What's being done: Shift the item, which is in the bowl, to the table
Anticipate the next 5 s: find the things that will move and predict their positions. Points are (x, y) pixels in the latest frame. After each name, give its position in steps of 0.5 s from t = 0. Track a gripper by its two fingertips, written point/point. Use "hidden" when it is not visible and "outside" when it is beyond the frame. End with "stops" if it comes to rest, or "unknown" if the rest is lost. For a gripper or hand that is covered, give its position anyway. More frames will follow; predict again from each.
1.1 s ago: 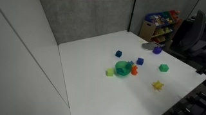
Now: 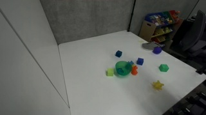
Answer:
gripper: outside (177, 32)/(171, 39) (153, 39)/(148, 45) (141, 47)/(135, 52) (134, 54)/(127, 57) (134, 54)/(126, 57) (133, 58)/(126, 61) (131, 63)/(123, 65) (129, 64)/(121, 65) (127, 66)/(119, 67) (125, 69)/(116, 69)

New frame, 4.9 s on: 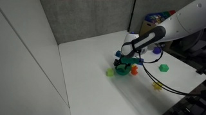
dark teal toy: (120, 70) (120, 70) (119, 70) (118, 68) (118, 64) (128, 59) (141, 60) (147, 65) (146, 68) stops
gripper: (125, 69)/(116, 69) (123, 71)/(115, 71) (121, 70)/(116, 69) (118, 67)/(116, 67) (118, 62)/(116, 62) (128, 56)/(126, 56) (143, 58)/(141, 58) (149, 62)/(145, 62) (153, 56)/(145, 57) (161, 52)/(153, 54) (172, 49)/(165, 52)

